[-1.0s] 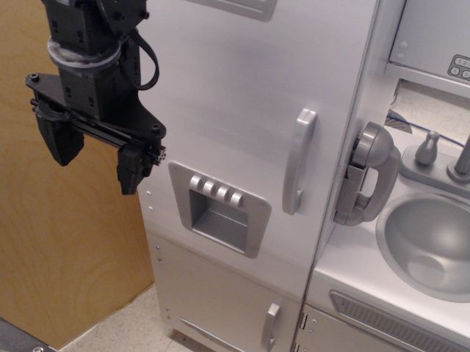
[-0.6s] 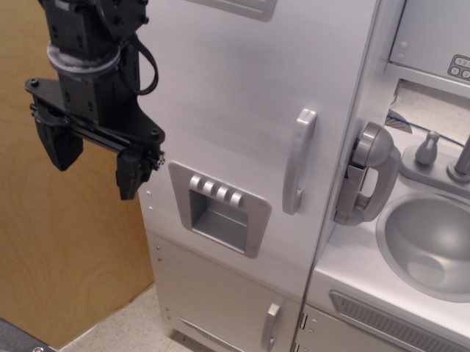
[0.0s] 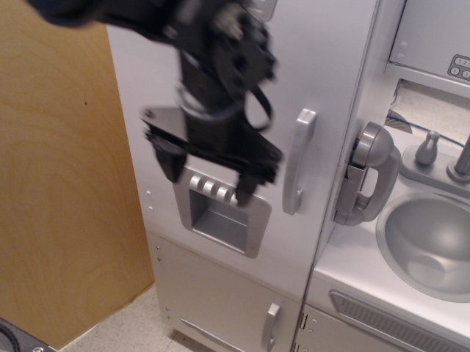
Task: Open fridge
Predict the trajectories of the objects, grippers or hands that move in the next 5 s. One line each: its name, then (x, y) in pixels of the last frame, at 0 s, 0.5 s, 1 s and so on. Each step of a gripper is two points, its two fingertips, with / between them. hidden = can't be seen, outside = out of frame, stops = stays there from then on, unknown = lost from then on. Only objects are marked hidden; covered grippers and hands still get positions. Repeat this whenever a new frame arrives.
silver fridge door with ice dispenser: (235, 131) (235, 131) (235, 131) (235, 131) (230, 135) (212, 145) (198, 152) (188, 155) (188, 155) (188, 155) (153, 163)
black two-finger gripper: (174, 182)/(242, 206) (237, 189)/(302, 210) (264, 165)/(325, 185) (269, 162)/(309, 177) (258, 181)/(283, 192) (216, 211)/(235, 221) (191, 246)/(230, 276) (197, 277)/(258, 324) (291, 285)/(357, 330) (277, 233)/(342, 265) (217, 237)/(285, 271)

